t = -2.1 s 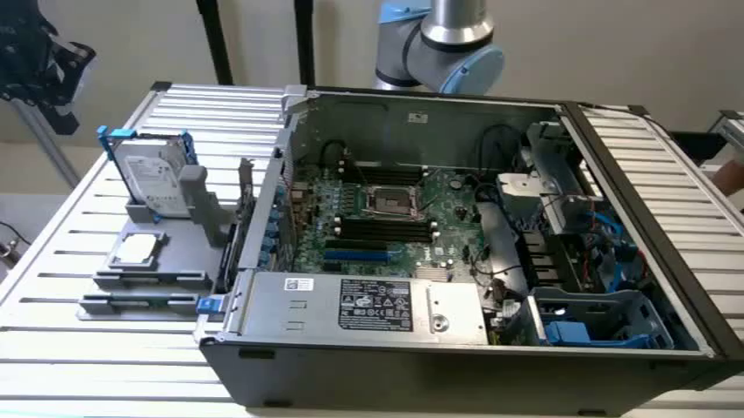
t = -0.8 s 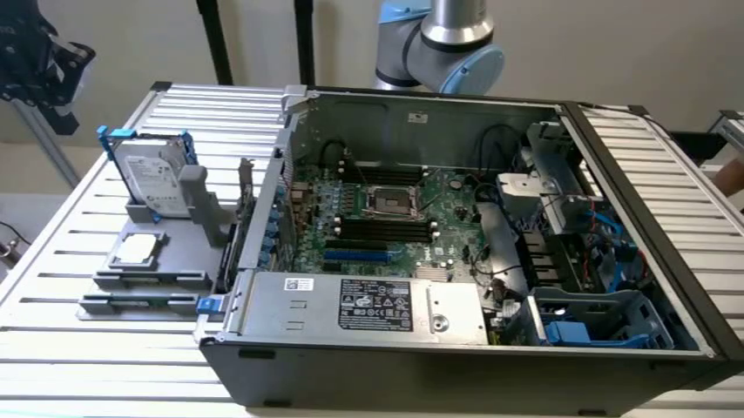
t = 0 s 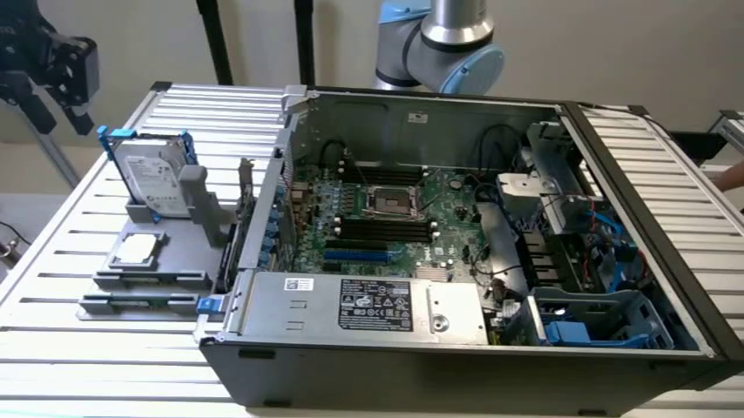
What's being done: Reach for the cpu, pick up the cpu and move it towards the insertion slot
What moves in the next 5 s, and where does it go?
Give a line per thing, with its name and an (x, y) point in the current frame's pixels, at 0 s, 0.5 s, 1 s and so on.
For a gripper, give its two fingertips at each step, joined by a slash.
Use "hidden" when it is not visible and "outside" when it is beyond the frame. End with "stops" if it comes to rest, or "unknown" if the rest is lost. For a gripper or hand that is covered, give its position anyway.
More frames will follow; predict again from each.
gripper: (82, 133)/(56, 132) (92, 131)/(44, 130) (98, 132)/(39, 131) (104, 139)/(46, 138) (109, 146)/(52, 145) (112, 154)/(56, 153) (114, 163)/(59, 162) (117, 170)/(62, 169) (120, 176)/(66, 175) (123, 181)/(70, 180) (126, 186)/(74, 186)

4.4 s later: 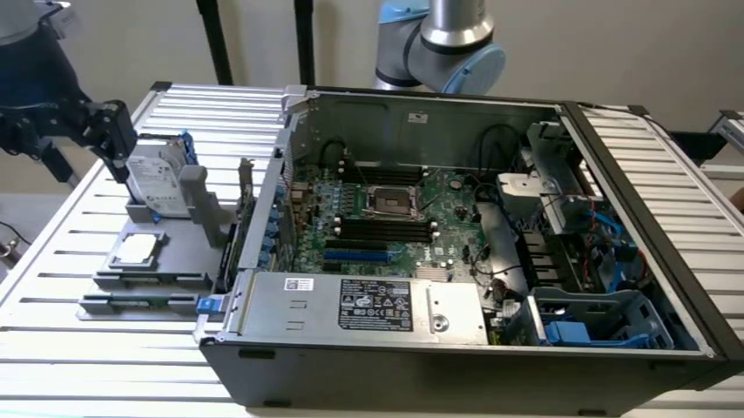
gripper: (123, 180)/(69, 179) (126, 185)/(73, 185) (128, 191)/(77, 190) (131, 196)/(81, 195) (134, 200)/(84, 200) (137, 205)/(87, 205) (139, 209)/(91, 209) (142, 214)/(94, 214) (144, 218)/(97, 218) (147, 223)/(100, 223) (149, 227)/(103, 227)

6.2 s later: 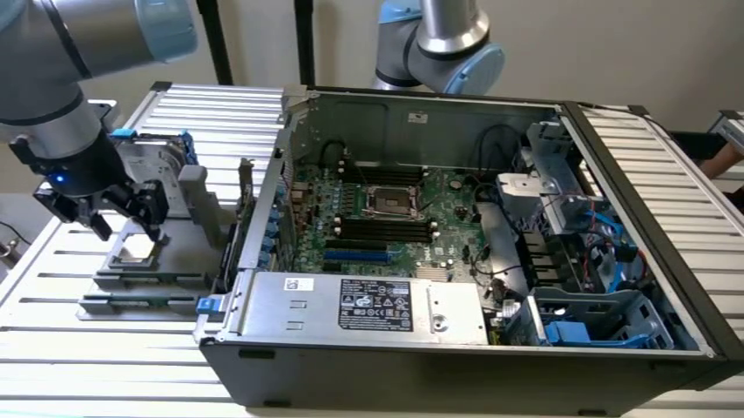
gripper: (154, 237)/(110, 237) (156, 240)/(112, 240) (156, 241)/(113, 242) (158, 243)/(114, 243) (159, 245)/(115, 245) (159, 245)/(116, 245) (160, 246)/(116, 246) stops

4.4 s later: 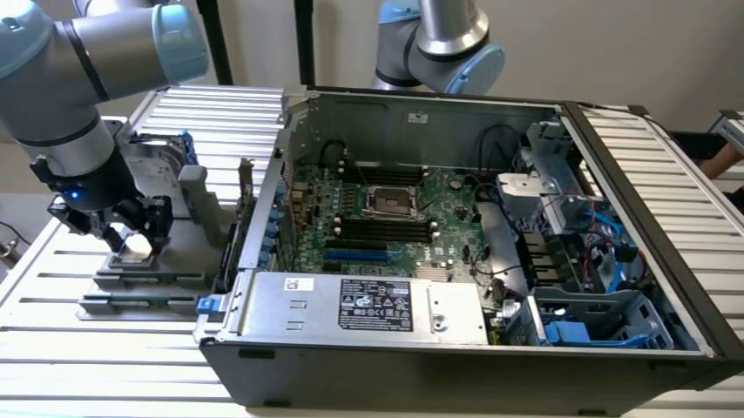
square silver CPU: (136, 247) (136, 247) (136, 247) (135, 244) (131, 239) (125, 229) (119, 219) (116, 208) (116, 195) (123, 182) (132, 169)
gripper: (158, 248)/(121, 248) (157, 248)/(121, 248) (155, 248)/(124, 248) (154, 247)/(122, 247) (151, 241)/(118, 241) (146, 232)/(112, 231) (141, 221)/(106, 221) (139, 210)/(102, 209) (140, 198)/(102, 198) (147, 186)/(108, 185) (157, 173)/(116, 171)

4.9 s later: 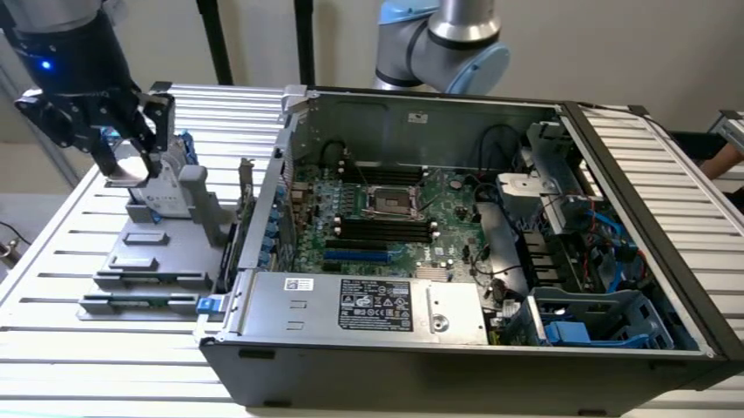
square silver CPU: (129, 172) (142, 157) (156, 147) (174, 141) (195, 138) (217, 137) (239, 135) (260, 133) (282, 132) (303, 130) (323, 129)
gripper: (155, 175)/(115, 174) (167, 161)/(126, 160) (182, 149)/(139, 148) (202, 145)/(158, 143) (222, 141)/(179, 140) (243, 138)/(199, 137) (264, 137)/(221, 135) (286, 136)/(243, 134) (307, 136)/(265, 134) (328, 135)/(286, 133) (348, 133)/(308, 131)

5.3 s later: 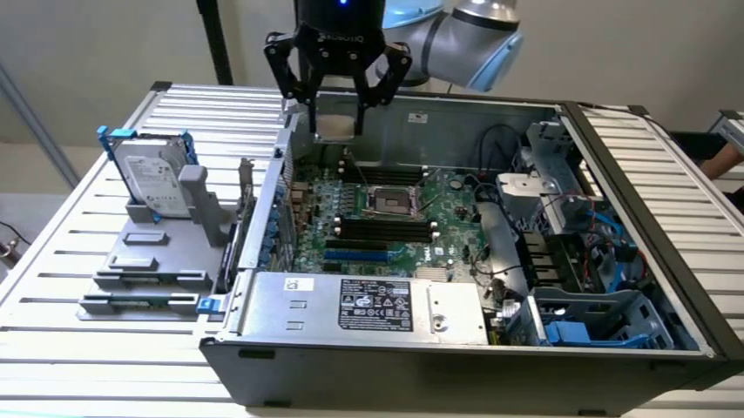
square silver CPU: (335, 128) (349, 125) (363, 122) (377, 118) (387, 116) (394, 115) (399, 114) stops
gripper: (358, 132)/(318, 130) (373, 129)/(335, 127) (387, 126)/(349, 124) (397, 123)/(361, 121) (406, 119)/(371, 117) (413, 118)/(379, 116) (416, 117)/(383, 115) stops

